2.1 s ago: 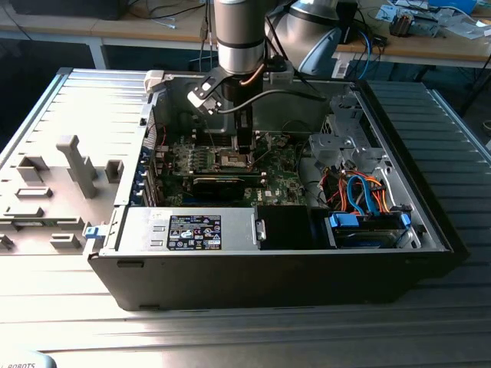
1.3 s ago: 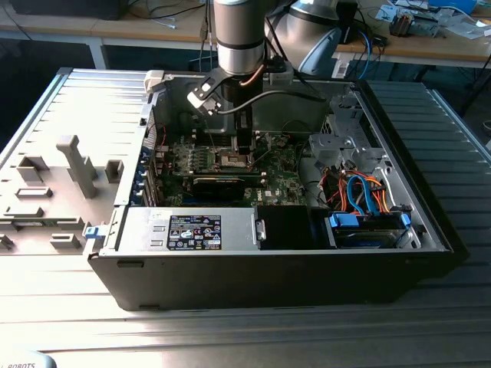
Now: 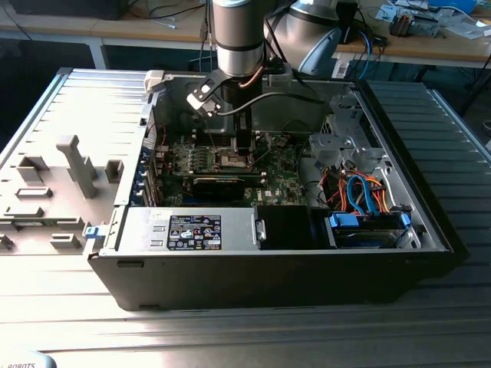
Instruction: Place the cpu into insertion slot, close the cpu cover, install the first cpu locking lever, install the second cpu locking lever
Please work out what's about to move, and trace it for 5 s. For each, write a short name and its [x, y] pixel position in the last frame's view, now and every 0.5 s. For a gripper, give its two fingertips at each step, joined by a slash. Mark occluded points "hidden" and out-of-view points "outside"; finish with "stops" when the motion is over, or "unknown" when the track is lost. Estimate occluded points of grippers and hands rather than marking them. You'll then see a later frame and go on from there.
silver CPU chip: [243, 146] [243, 146] [242, 147] [242, 147] [240, 148] [238, 149] [236, 152] [233, 154] stops
gripper: [244, 154]/[243, 140] [244, 155]/[243, 141] [244, 155]/[243, 141] [243, 156]/[242, 142] [241, 157]/[240, 143] [239, 159]/[238, 145] [236, 161]/[236, 147] [235, 164]/[234, 149] stops

